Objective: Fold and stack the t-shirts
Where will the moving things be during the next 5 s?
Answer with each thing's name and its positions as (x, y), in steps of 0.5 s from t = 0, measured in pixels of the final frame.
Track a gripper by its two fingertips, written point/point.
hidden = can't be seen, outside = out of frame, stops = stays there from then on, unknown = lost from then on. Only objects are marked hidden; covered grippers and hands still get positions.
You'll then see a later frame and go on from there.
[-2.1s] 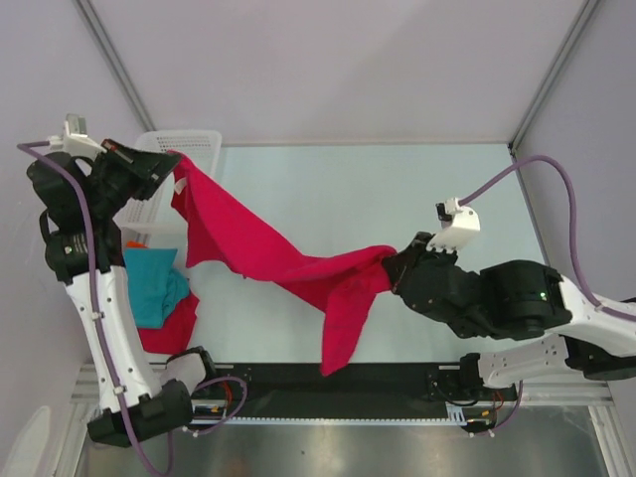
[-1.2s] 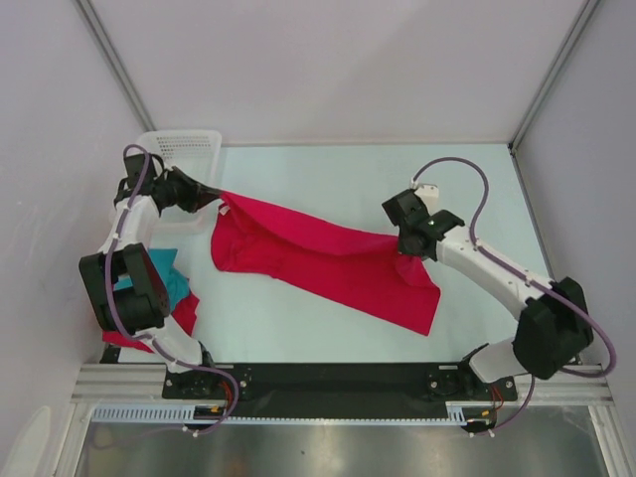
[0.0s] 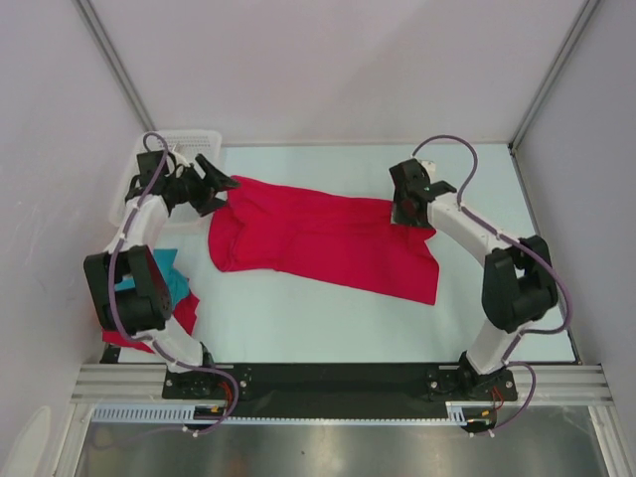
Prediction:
red t-shirt: (324, 238) (324, 238) (324, 238) (324, 238) (324, 238) (324, 238) (324, 238) (324, 238) (324, 238) (330, 238) (349, 244)
robot's left gripper: (228, 202)/(240, 185) (251, 246)/(266, 232) (249, 244)/(265, 229) (242, 239)/(259, 225) (241, 246)/(259, 232) (250, 243)/(251, 242) (240, 241)/(253, 234) (231, 248)/(252, 236) (244, 244)/(244, 244) (235, 218)/(235, 218) (222, 200)/(222, 200)
robot's right gripper: (401, 221)/(419, 223) (403, 245)/(422, 247) (396, 239)/(414, 240) (389, 237)/(407, 237) (387, 229)/(404, 229) (399, 227)/(400, 227) (400, 224)/(400, 224) (401, 226)/(401, 226) (400, 225)/(400, 225) (407, 212)/(407, 212) (431, 208)/(431, 208)

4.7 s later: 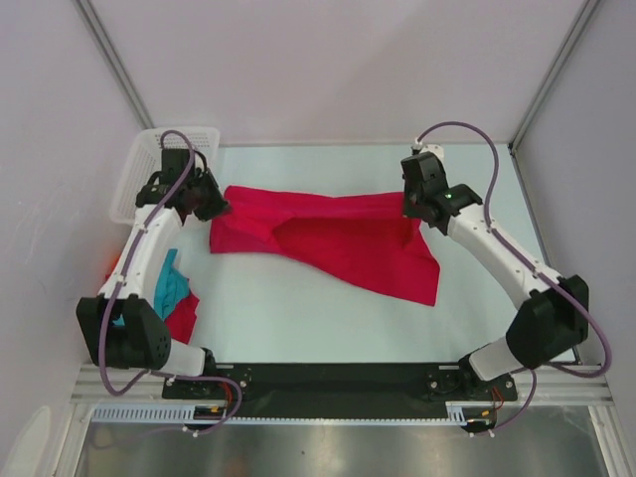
red t-shirt: (336, 238) (356, 246) (371, 255) (358, 261) (345, 268) (344, 273) (346, 276) (345, 257) (344, 244) stops
robot's left gripper: (230, 209)/(230, 209) (217, 203)/(217, 203) (183, 205)/(183, 205) (146, 205)/(146, 205) (132, 215)/(132, 215) (168, 201)/(168, 201) (227, 180)/(227, 180) (241, 153)/(241, 153) (243, 158)/(243, 158) (224, 166)/(247, 149) (234, 218)/(260, 202)
robot's right gripper: (413, 207)/(413, 207) (442, 209)/(442, 209) (488, 219)/(488, 219) (521, 198)/(521, 198) (528, 207)/(528, 207) (485, 218)/(485, 218) (438, 210)/(438, 210) (422, 193)/(422, 193) (422, 172)/(433, 174) (422, 172)/(441, 175) (423, 197)/(444, 201)

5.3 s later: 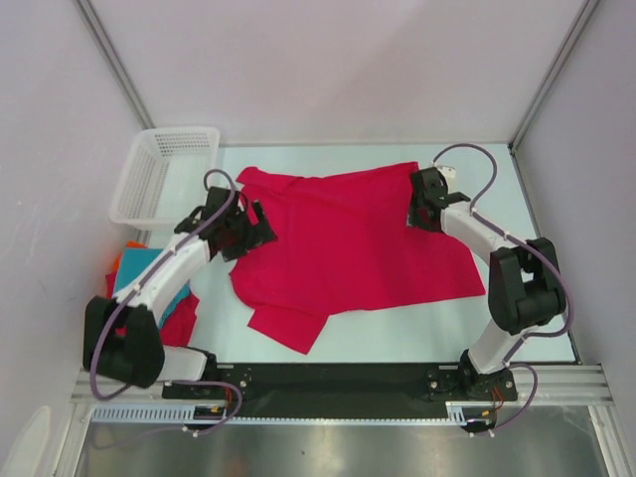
robot's left gripper: (246, 253)/(275, 239) (240, 293)/(267, 278) (254, 310)/(283, 297) (259, 325)/(287, 312) (271, 324)/(271, 324) (252, 329)/(272, 317) (256, 331)/(272, 320) (270, 326)/(270, 326) (257, 328)/(257, 328) (251, 330)/(253, 329) (238, 333)/(261, 312)
robot's right gripper: (419, 223)/(441, 227) (432, 238)/(454, 244) (434, 230)/(457, 237) (434, 230)/(456, 238) (435, 227)/(458, 234) (438, 223)/(461, 231) (440, 222)/(463, 230) (441, 220)/(464, 228) (437, 221)/(459, 229) (436, 222)/(459, 230) (432, 227)/(456, 234)

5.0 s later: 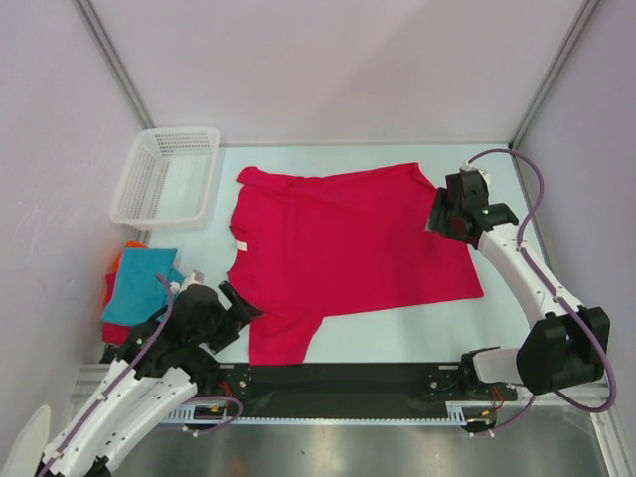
robot's left gripper: (238, 333)/(261, 312) (251, 309)/(279, 291) (259, 281)/(289, 269) (254, 299)/(285, 288) (260, 299)/(290, 289) (261, 218)/(291, 206) (255, 180)/(284, 170) (256, 183)/(283, 172) (252, 183)/(276, 177) (256, 191)/(281, 189) (260, 196)/(284, 195)
robot's right gripper: (432, 227)/(456, 234) (419, 225)/(443, 232) (403, 174)/(423, 179) (411, 176)/(430, 181) (432, 176)/(450, 182) (373, 183)/(396, 184) (381, 195)/(405, 197) (364, 212)/(388, 212) (356, 233)/(381, 232) (355, 240)/(381, 239) (357, 240)/(383, 239)

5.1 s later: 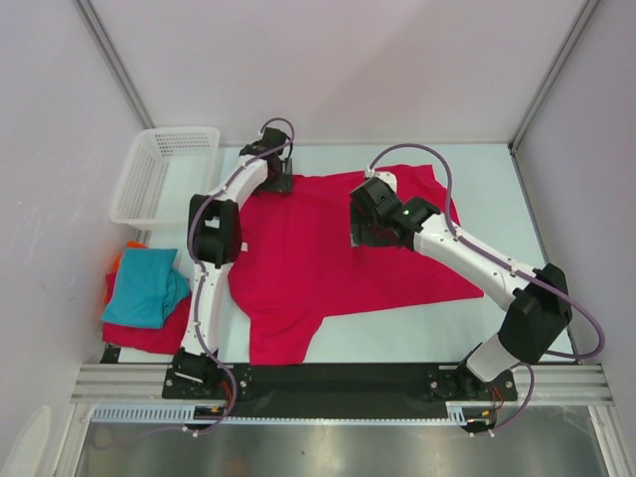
robot's left gripper: (261, 195)/(285, 195) (262, 192)/(286, 191) (263, 192)/(278, 191) (255, 188)/(281, 186) (266, 182)/(275, 181) (269, 180)/(286, 179) (278, 187)/(288, 186) (281, 187)/(281, 187) (269, 170)/(269, 170) (256, 157)/(284, 151) (259, 184)/(287, 180)
robot's right gripper: (357, 240)/(382, 239) (356, 242)/(381, 241) (355, 241)/(379, 240) (354, 242)/(379, 241) (355, 243)/(379, 241) (354, 243)/(377, 240) (353, 244)/(376, 241) (353, 245)/(376, 242) (350, 250)/(373, 246) (343, 252)/(366, 248) (351, 255)/(374, 250)

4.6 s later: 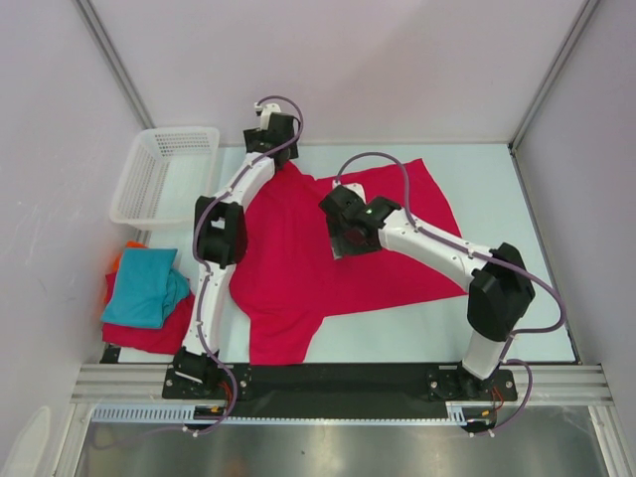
robot's left gripper: (257, 157)/(284, 152) (260, 187)/(288, 182) (261, 170)/(288, 162) (264, 176)/(279, 168) (267, 181)/(291, 167) (273, 178)/(298, 165) (276, 176)/(300, 163) (270, 161)/(294, 147) (275, 181)/(298, 167) (279, 183)/(302, 169) (277, 176)/(300, 162)
robot's right gripper: (342, 254)/(365, 249) (356, 254)/(379, 250) (367, 258)/(390, 254) (363, 262)/(386, 257) (362, 262)/(385, 257) (361, 262)/(383, 257) (362, 263)/(383, 258) (362, 265)/(383, 260) stops

